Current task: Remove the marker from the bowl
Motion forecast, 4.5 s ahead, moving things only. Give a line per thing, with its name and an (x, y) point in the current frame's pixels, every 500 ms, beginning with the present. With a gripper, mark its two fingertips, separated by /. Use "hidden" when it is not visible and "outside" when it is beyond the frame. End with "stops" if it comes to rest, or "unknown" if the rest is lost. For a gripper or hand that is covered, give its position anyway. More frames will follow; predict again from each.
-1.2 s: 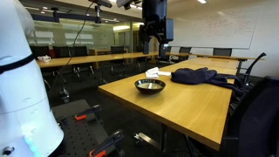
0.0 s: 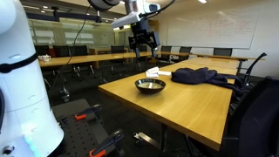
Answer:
white marker with black cap: (150, 87) (150, 87) (150, 87) (150, 87) (149, 87) (154, 81) (164, 84) (176, 93) (176, 99) (175, 104)
gripper: (154, 57)/(139, 58) (146, 67)/(132, 68) (153, 78)/(140, 78) (153, 87)/(143, 87) (150, 88)/(148, 88) (154, 82)/(151, 81) (172, 82)/(169, 82) (180, 93)/(176, 92) (186, 94)/(176, 93) (186, 82)/(169, 82)

